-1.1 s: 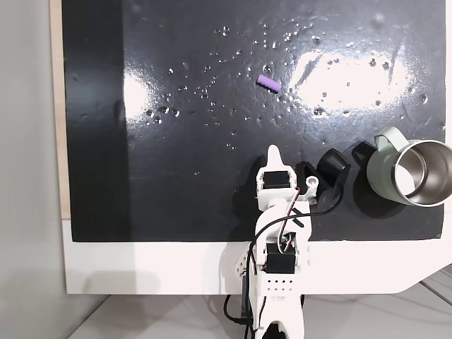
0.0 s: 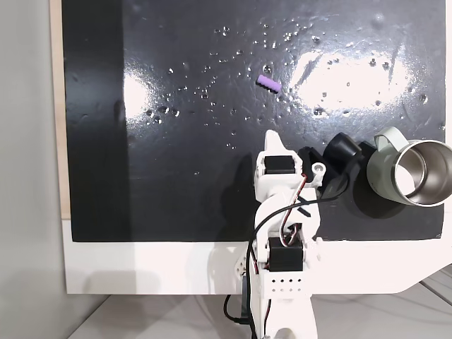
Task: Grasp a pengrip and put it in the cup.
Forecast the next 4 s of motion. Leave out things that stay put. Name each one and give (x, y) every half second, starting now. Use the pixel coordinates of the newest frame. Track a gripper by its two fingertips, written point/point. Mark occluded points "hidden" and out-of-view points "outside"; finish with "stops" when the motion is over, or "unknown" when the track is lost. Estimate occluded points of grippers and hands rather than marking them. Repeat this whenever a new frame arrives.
purple pen grip: (268, 84) (268, 84) hidden hidden hidden hidden (302, 105) (341, 131) (404, 163)
gripper: (273, 130)/(273, 130) (267, 99)/(268, 95) (256, 96)/(262, 76) (261, 99)/(268, 81) (266, 95)/(272, 79) (268, 92)/(268, 92) (286, 100)/(287, 99) (345, 133)/(346, 132) (417, 168)/(418, 168)

